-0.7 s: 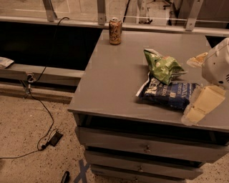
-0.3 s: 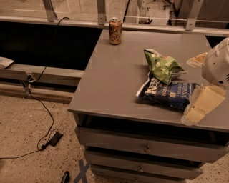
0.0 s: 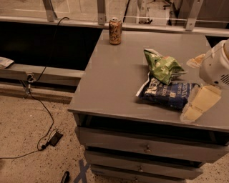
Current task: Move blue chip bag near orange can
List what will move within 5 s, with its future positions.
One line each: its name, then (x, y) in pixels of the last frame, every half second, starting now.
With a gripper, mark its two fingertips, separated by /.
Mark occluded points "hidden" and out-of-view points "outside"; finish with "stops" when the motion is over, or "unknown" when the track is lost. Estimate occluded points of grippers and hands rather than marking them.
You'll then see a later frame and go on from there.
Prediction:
blue chip bag: (169, 93) (169, 93) (169, 93) (168, 92) (173, 90) (181, 87) (187, 75) (184, 57) (164, 39) (151, 29) (150, 26)
robot gripper: (184, 120)/(187, 63) (179, 120)/(186, 68) (171, 116)/(179, 75) (169, 105)/(173, 84) (173, 96)/(177, 83) (182, 88)/(185, 77) (188, 75)/(192, 64) (186, 57)/(190, 46) (166, 39)/(170, 29) (152, 28)/(156, 20) (152, 26)/(156, 18)

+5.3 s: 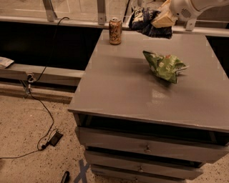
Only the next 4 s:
blue chip bag: (150, 23) (149, 22) (147, 24) (144, 28) (141, 32) (139, 34) (138, 37) (137, 39) (136, 39)
robot gripper: (152, 23)/(155, 15) (151, 23)/(155, 15) (149, 26)/(153, 18) (146, 29)/(150, 21) (143, 33)/(146, 25) (141, 35)/(145, 27) (140, 37)/(143, 28) (138, 44)/(144, 24) (139, 50)/(148, 20)

